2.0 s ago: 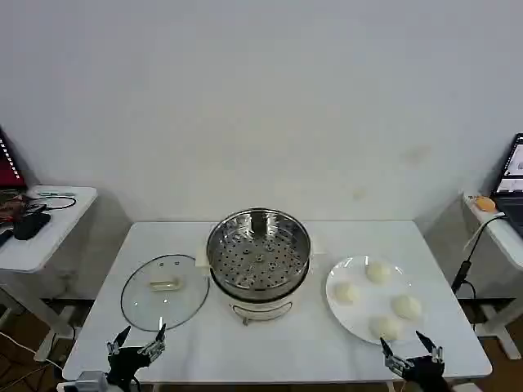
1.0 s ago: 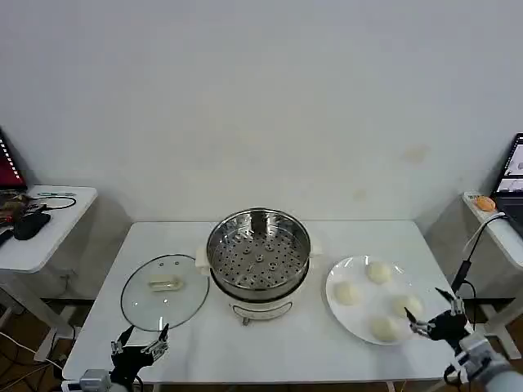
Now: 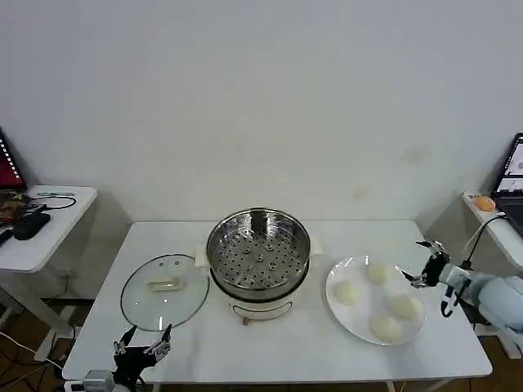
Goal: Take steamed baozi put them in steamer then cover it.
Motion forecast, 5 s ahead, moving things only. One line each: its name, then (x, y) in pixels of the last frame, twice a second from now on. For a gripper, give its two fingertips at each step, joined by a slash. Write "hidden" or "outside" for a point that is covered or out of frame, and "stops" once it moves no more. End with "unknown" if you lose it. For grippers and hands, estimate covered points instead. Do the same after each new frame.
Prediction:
white steamed baozi: (378, 272) (378, 272) (378, 272) (378, 272) (378, 272) (378, 272) (378, 272) (378, 272) (382, 266) (373, 247) (341, 221)
robot's left gripper: (140, 320)/(170, 319) (140, 320)/(170, 319) (142, 320)/(172, 319) (142, 321)/(172, 320) (142, 322)/(172, 321) (142, 324)/(173, 322) (143, 324)/(173, 323) (144, 325)/(174, 324) (142, 327)/(173, 326) (145, 327)/(175, 326) (144, 330)/(175, 330)
robot's right gripper: (395, 269)/(405, 244) (386, 273)/(388, 248) (391, 278)/(389, 253) (387, 280)/(382, 256) (384, 283)/(377, 260) (380, 285)/(373, 262) (379, 284)/(373, 264) (379, 282)/(375, 266) (384, 274)/(379, 258) (371, 252)/(364, 235) (335, 223)/(324, 207)

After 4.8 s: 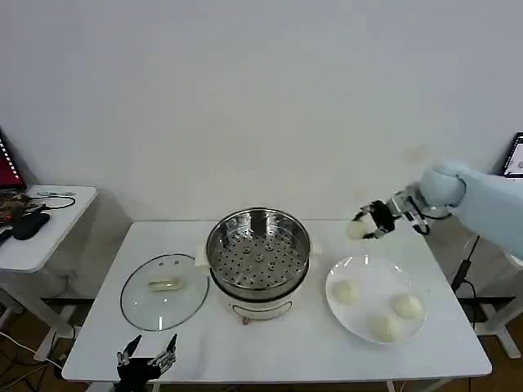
white steamed baozi: (356, 229) (318, 208) (285, 211) (267, 220) (262, 229) (262, 236) stops
robot's left gripper: (145, 329)/(175, 329) (146, 332)/(177, 331) (148, 332)/(179, 332) (150, 330)/(181, 330) (151, 328)/(182, 328) (153, 327)/(184, 327) (154, 327)/(185, 328) (156, 328)/(187, 329) (156, 329)/(187, 329) (159, 329)/(190, 330) (165, 330)/(196, 331)
robot's right gripper: (351, 234)/(342, 218) (313, 216)/(300, 201) (283, 218)/(267, 208) (273, 231)/(257, 225) (271, 239)/(255, 234) (271, 244)/(255, 240) (278, 245)/(254, 240) (278, 239)/(254, 234) (288, 227)/(265, 216) (311, 222)/(292, 201) (343, 241)/(330, 215)

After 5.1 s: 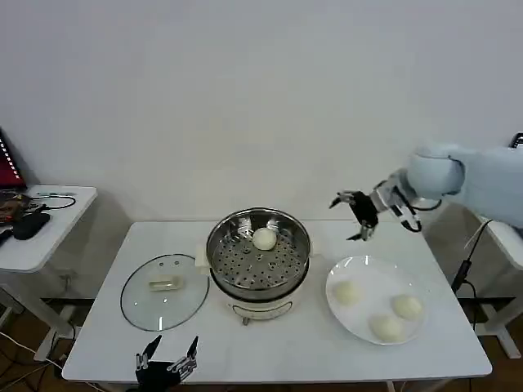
white steamed baozi: (346, 292) (346, 292) (346, 292) (346, 292) (346, 292) (346, 292) (346, 292) (348, 290) (352, 266) (339, 241) (308, 231)
robot's right gripper: (349, 247)/(336, 220) (363, 272)/(353, 245) (358, 287)/(349, 261) (356, 296)/(346, 272) (354, 304)/(344, 280) (348, 304)/(341, 283) (348, 303)/(343, 285) (352, 297)/(346, 279) (354, 272)/(348, 253) (336, 248)/(329, 227) (303, 239)/(297, 218)

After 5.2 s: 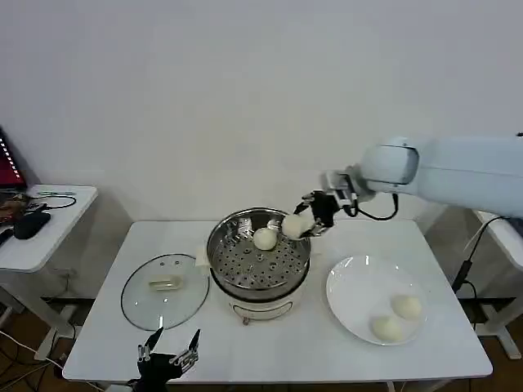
white steamed baozi: (295, 226) (270, 232) (250, 241) (239, 247) (235, 253) stops
robot's left gripper: (166, 322)/(198, 324) (169, 320)/(201, 322) (174, 320)/(206, 322) (178, 321)/(210, 324) (179, 322)/(211, 325) (179, 323)/(211, 326) (177, 323)/(209, 326) (171, 325)/(203, 327) (168, 325)/(201, 327) stops
robot's right gripper: (290, 238)/(285, 217) (264, 246)/(260, 225) (246, 253)/(243, 233) (235, 259)/(233, 239) (230, 265)/(228, 246) (231, 269)/(228, 244) (238, 259)/(236, 234) (276, 248)/(272, 221) (329, 262)/(321, 234) (369, 287)/(358, 259) (384, 310)/(371, 282)

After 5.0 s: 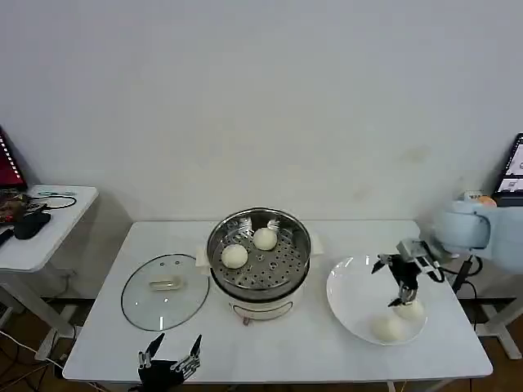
white steamed baozi: (386, 328) (386, 328) (386, 328) (386, 328) (386, 328) (384, 328) (369, 298) (352, 263) (330, 234) (290, 232) (269, 244)
robot's right gripper: (384, 310)/(371, 282) (388, 324)/(374, 297) (392, 337)/(379, 310) (392, 342)/(379, 315) (389, 344)/(379, 321) (388, 343)/(379, 322) (387, 318)/(376, 297) (368, 268)/(356, 248) (328, 245)/(314, 226) (296, 247)/(279, 230) (278, 256)/(258, 244)

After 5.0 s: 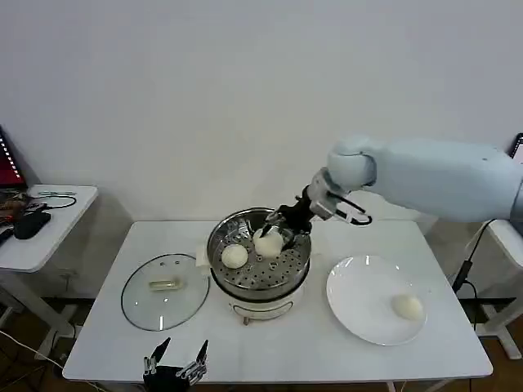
white steamed baozi: (269, 244) (258, 255) (257, 263) (260, 269) stops
robot's right gripper: (278, 256)/(258, 244) (269, 265)/(248, 257) (271, 272)/(249, 266) (272, 278)/(251, 274) (277, 279)/(251, 274) (277, 272)/(250, 267) (279, 256)/(252, 248) (292, 242)/(268, 227) (321, 228)/(303, 205) (356, 238)/(345, 211) (392, 264)/(384, 236)

